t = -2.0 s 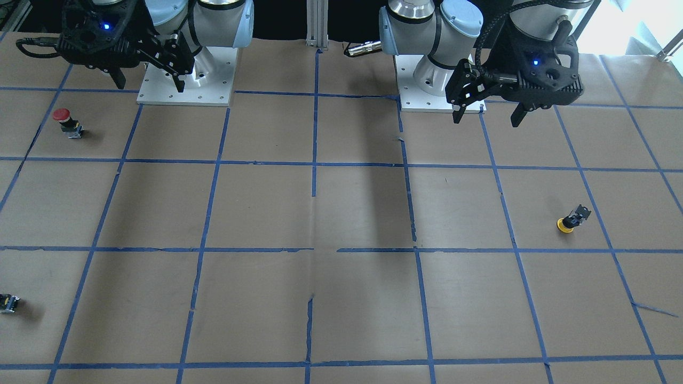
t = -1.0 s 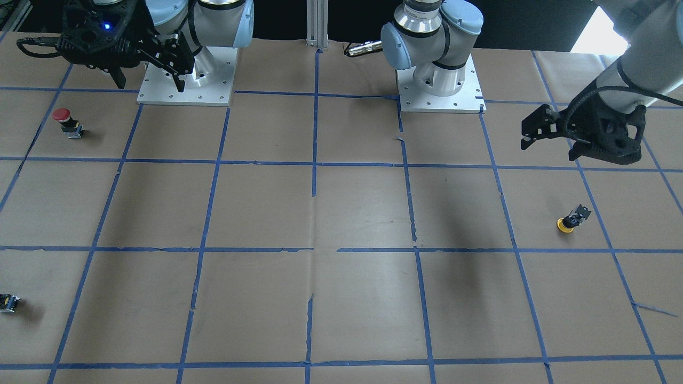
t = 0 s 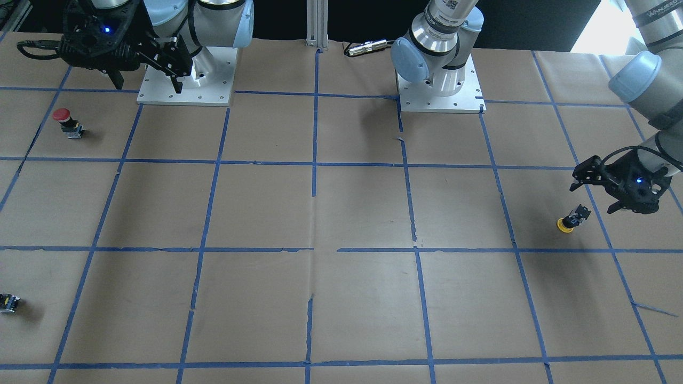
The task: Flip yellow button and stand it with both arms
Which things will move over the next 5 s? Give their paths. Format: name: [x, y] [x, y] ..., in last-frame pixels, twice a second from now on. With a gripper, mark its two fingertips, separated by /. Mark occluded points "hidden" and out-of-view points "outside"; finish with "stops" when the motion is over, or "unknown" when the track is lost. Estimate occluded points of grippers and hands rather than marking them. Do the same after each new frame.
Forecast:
yellow push button: [573, 220] [573, 219] [572, 216] [559, 209] [526, 195] [445, 161] [389, 124] [333, 86] [285, 53] [282, 50] [281, 48]
robot's left gripper: [608, 210]/[572, 190] [602, 226]/[567, 204] [589, 221]/[567, 207] [580, 209]/[568, 201] [538, 192]/[526, 184] [454, 157]/[443, 147] [376, 111]/[368, 98] [314, 71]/[309, 54] [294, 56]/[290, 38] [289, 53]/[286, 35] [288, 53]/[286, 34]
robot's right gripper: [178, 90]/[123, 86] [178, 90]/[123, 86] [178, 90]/[124, 86] [178, 90]/[124, 87] [178, 90]/[124, 87] [178, 92]/[125, 88] [173, 101]/[124, 94] [166, 100]/[131, 90] [182, 90]/[168, 75] [195, 69]/[196, 54] [215, 71]/[221, 51]

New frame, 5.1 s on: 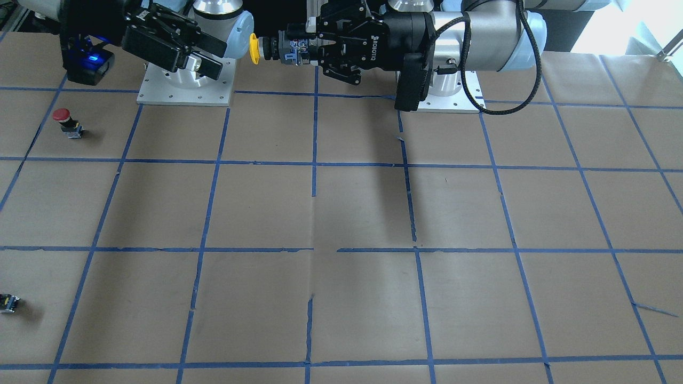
yellow push button: [281, 48] [280, 47] [280, 47] [280, 46] [280, 46] [264, 54] [218, 78] [171, 102] [126, 126] [84, 151] [50, 177]
robot's left gripper: [288, 53]/[285, 34] [288, 52]/[285, 33] [288, 51]/[285, 32] [288, 51]/[285, 32] [288, 50]/[285, 31] [294, 57]/[288, 17] [310, 76]/[297, 33] [352, 126]/[328, 96] [445, 161]/[408, 144] [518, 156]/[467, 148] [522, 135]/[469, 132]
robot's right gripper: [223, 71]/[227, 50] [247, 69]/[248, 45] [253, 64]/[255, 39] [256, 65]/[258, 42] [263, 61]/[264, 50] [261, 63]/[262, 51] [224, 91]/[225, 80] [167, 115]/[160, 107] [111, 138]/[99, 134] [83, 156]/[66, 154] [48, 182]/[27, 183]

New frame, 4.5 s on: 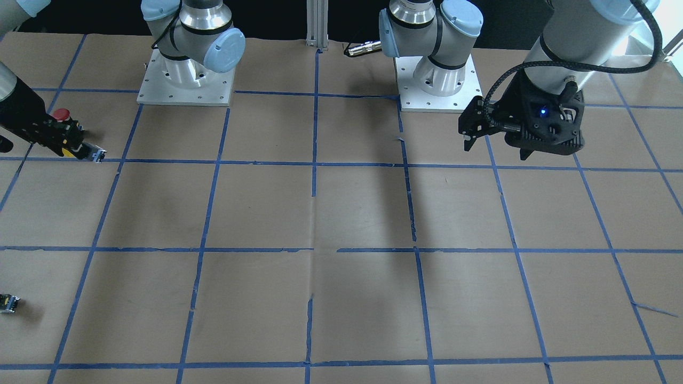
yellow push button: [83, 151] [50, 177] [26, 196] [31, 196] [36, 196] stops
robot's left gripper: [518, 156]/[467, 148] [522, 135]/[469, 132] [525, 125]/[471, 125] [525, 130]/[472, 130] [526, 132]/[473, 132] [527, 134]/[473, 134] [526, 133]/[472, 133] [515, 129]/[462, 127] [511, 124]/[460, 121] stops
robot's right gripper: [83, 156]/[66, 154] [47, 182]/[26, 183] [31, 201]/[9, 204] [42, 207]/[20, 210] [40, 199]/[19, 202] [49, 194]/[19, 198] [49, 184]/[3, 188] [39, 157]/outside [84, 118]/[32, 116] [163, 87]/[111, 85] [179, 91]/[128, 91]

